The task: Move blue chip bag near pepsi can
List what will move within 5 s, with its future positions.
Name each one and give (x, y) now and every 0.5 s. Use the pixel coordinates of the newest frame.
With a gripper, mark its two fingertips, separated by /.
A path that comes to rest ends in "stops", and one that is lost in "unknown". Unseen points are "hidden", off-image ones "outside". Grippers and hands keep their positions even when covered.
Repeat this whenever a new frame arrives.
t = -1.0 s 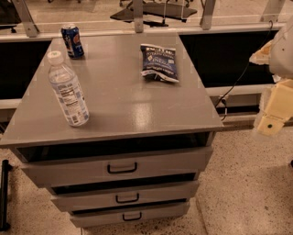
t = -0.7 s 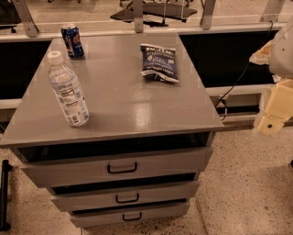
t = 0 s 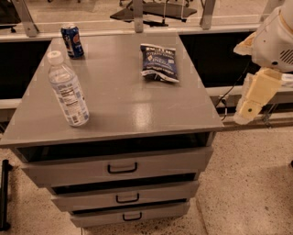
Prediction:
blue chip bag: (159, 63) (159, 63) (159, 63) (159, 63) (159, 63) (158, 62) (158, 59) (164, 53) (166, 45) (148, 40) (132, 37)
robot gripper: (239, 121)/(234, 50) (212, 105)/(213, 45) (187, 92)/(195, 41) (173, 82)/(185, 40) (164, 77)/(180, 42) (161, 74)/(173, 52) (162, 72)/(168, 61) (168, 64)/(171, 58) (168, 55)/(172, 49) (151, 50)/(154, 44) (135, 46)/(138, 41)

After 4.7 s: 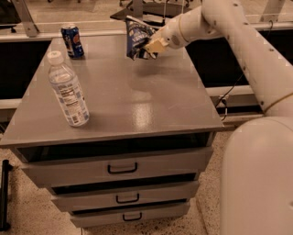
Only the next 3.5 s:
blue chip bag: (142, 39) (127, 36) (111, 33) (107, 37) (102, 40) (97, 45) (93, 54) (94, 54)
robot gripper: (145, 48)/(148, 43) (130, 45)/(133, 40) (114, 42)/(118, 37) (109, 44)/(113, 39) (104, 47)/(108, 42) (99, 50)/(103, 44) (92, 60)/(101, 42) (96, 62)/(107, 39)

